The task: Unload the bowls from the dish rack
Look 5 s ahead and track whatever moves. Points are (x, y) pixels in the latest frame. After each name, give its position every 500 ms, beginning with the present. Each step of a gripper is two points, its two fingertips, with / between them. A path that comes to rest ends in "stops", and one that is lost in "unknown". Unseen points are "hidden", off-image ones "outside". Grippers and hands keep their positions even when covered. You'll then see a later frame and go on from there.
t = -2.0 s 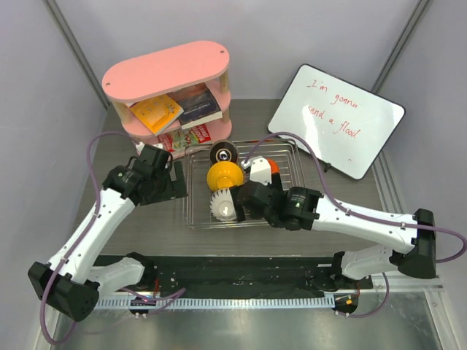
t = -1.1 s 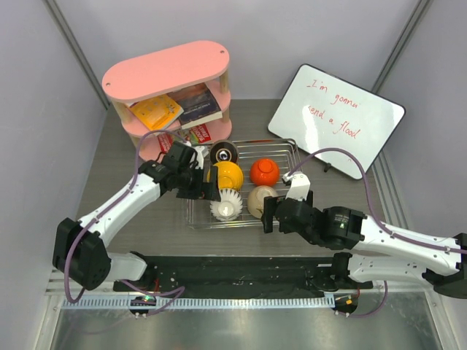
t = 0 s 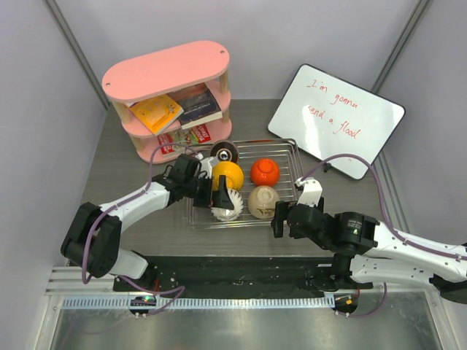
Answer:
white striped bowl: (227, 205) (229, 208) (233, 205) (234, 202) (236, 201) (240, 197) (238, 191) (224, 185) (191, 183) (160, 184) (152, 191)
robot's left gripper: (216, 207)/(234, 207) (216, 210)/(228, 211) (218, 208)/(230, 208) (222, 202)/(233, 202) (220, 205)/(231, 206) (228, 196)/(238, 197) (227, 188)/(238, 190) (210, 185)/(222, 188) (174, 184)/(191, 186) (144, 184)/(163, 184) (146, 190)/(163, 193)
robot's right gripper: (273, 223)/(300, 219) (274, 228)/(301, 224) (273, 229)/(300, 226) (275, 230)/(302, 227) (275, 230)/(302, 228) (276, 229)/(303, 227) (280, 226)/(307, 226) (281, 225)/(309, 226) (282, 225)/(309, 225) (282, 225)/(309, 225) (279, 221)/(306, 221)

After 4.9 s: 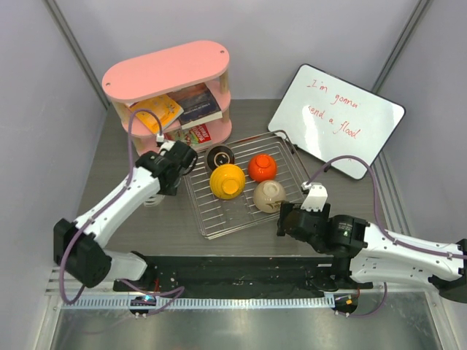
white striped bowl: (152, 190) (152, 194) (153, 198) (155, 199) (157, 198) stops
yellow bowl: (228, 181) (228, 181) (228, 181) (231, 180) (233, 180) (238, 184) (239, 184) (239, 184) (238, 184) (237, 184) (231, 184)
black bowl: (220, 158) (220, 158) (220, 158) (224, 157) (226, 157) (229, 162) (229, 162) (229, 162) (230, 162) (236, 160) (232, 160)
orange bowl: (262, 168) (262, 168) (262, 168) (265, 167) (268, 167) (271, 166) (271, 166) (271, 166) (272, 168) (279, 176) (275, 179)
beige bowl: (270, 196) (270, 196) (270, 196) (272, 196) (275, 195) (282, 193) (282, 193) (282, 193) (282, 195) (279, 205) (273, 208)
wire dish rack: (247, 184) (247, 184) (247, 184) (251, 183) (254, 183) (259, 185) (259, 185) (259, 185) (259, 186) (256, 191) (250, 192)
robot's left gripper: (144, 188)/(162, 191) (146, 190)/(161, 194) (147, 193)/(162, 198) (149, 195)/(164, 200) (152, 196)/(170, 203) (152, 201)/(173, 208) (160, 190)/(183, 192) (185, 194)/(206, 194) (196, 199)/(204, 199) (195, 186)/(195, 186) (179, 180)/(192, 183)

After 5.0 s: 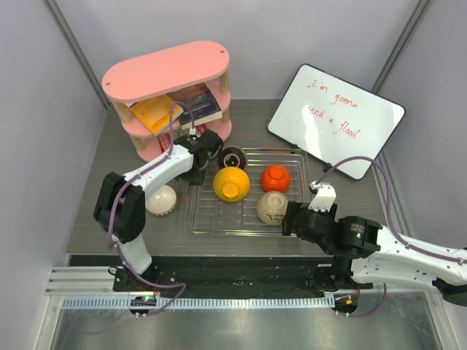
yellow bowl: (231, 184) (231, 184) (231, 184) (231, 184) (233, 184) (234, 183) (233, 178) (230, 174) (213, 176) (190, 172) hidden
robot's left gripper: (179, 180)/(192, 183) (189, 174)/(208, 177) (213, 183)/(233, 189) (211, 181)/(232, 185) (218, 188)/(235, 191) (219, 187)/(231, 189) (219, 186)/(231, 188) (216, 178)/(228, 180) (197, 180)/(211, 183) (177, 177)/(194, 179) (149, 185)/(168, 185)

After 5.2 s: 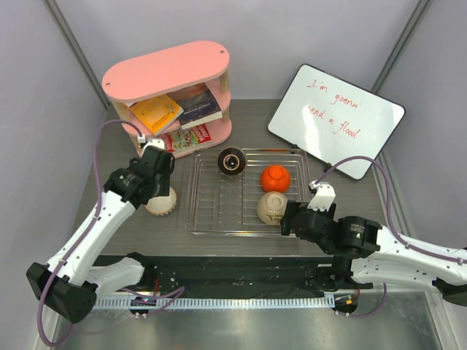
yellow bowl: hidden (150, 187) (150, 188) (151, 191) (154, 193) (157, 195) stops
robot's left gripper: (141, 187)/(160, 187) (138, 191)/(156, 194) (139, 193)/(156, 196) (141, 193)/(158, 197) (147, 194)/(163, 200) (149, 194)/(169, 204) (153, 194)/(173, 204) (158, 192)/(179, 202) (175, 178)/(200, 183) (214, 175)/(235, 180) (217, 164)/(237, 164)

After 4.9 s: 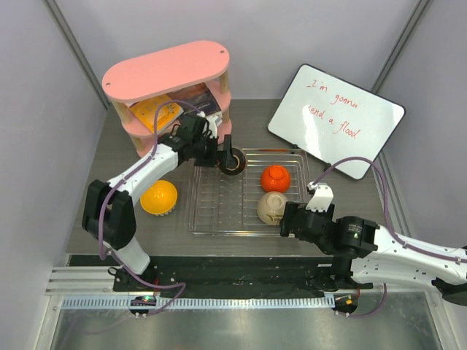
black bowl: (232, 160) (232, 160) (235, 160) (241, 156) (239, 155) (239, 158) (242, 161) (246, 161) (252, 161) stops
orange bowl: (275, 179) (275, 179) (278, 178) (284, 177) (282, 176) (282, 180) (284, 186) (287, 187) (292, 190) stops
beige bowl: (273, 208) (273, 208) (276, 207) (280, 205) (278, 204) (277, 209) (277, 214) (279, 216) stops
wire dish rack: (250, 192) (250, 192) (252, 190) (257, 187) (255, 187) (253, 191) (256, 196) (258, 197) (261, 199) stops
robot's left gripper: (215, 165)/(235, 166) (213, 165)/(232, 163) (222, 165)/(237, 162) (229, 167)/(233, 166) (223, 171)/(239, 168) (218, 162)/(235, 158) (220, 156)/(237, 151) (229, 159)/(246, 156) (240, 159)/(253, 157) (242, 162)/(252, 161) (242, 163)/(252, 162)
robot's right gripper: (282, 222)/(309, 223) (281, 223)/(309, 223) (281, 224)/(308, 224) (281, 224)/(308, 224) (280, 225)/(307, 224) (269, 225)/(293, 224) (269, 229)/(292, 228) stops

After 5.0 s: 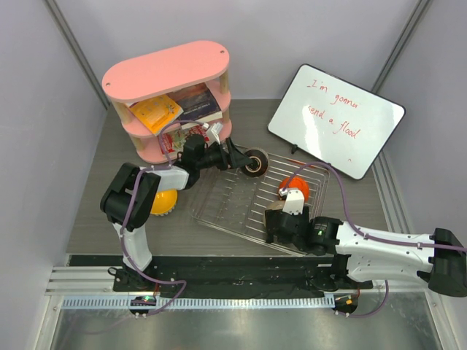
black bowl: (254, 162) (252, 165) (247, 167) (242, 165) (237, 163) (223, 167) (182, 178) (155, 179) (152, 190) (154, 192) hidden
robot's left gripper: (242, 163)/(252, 161) (239, 167)/(250, 165) (232, 167)/(244, 165) (227, 164)/(241, 163) (222, 161)/(236, 160) (207, 164)/(223, 164) (165, 174)/(185, 172) (135, 183)/(157, 183) (132, 189)/(152, 190) (138, 189)/(156, 193) (148, 184)/(165, 189)
robot's right gripper: (267, 231)/(291, 228) (268, 232)/(292, 228) (269, 231)/(293, 227) (270, 226)/(294, 223) (270, 221)/(294, 217) (267, 213)/(292, 209) (271, 208)/(297, 204) (274, 209)/(300, 205) (276, 209)/(302, 206) (277, 210)/(303, 207) (278, 212)/(305, 210)

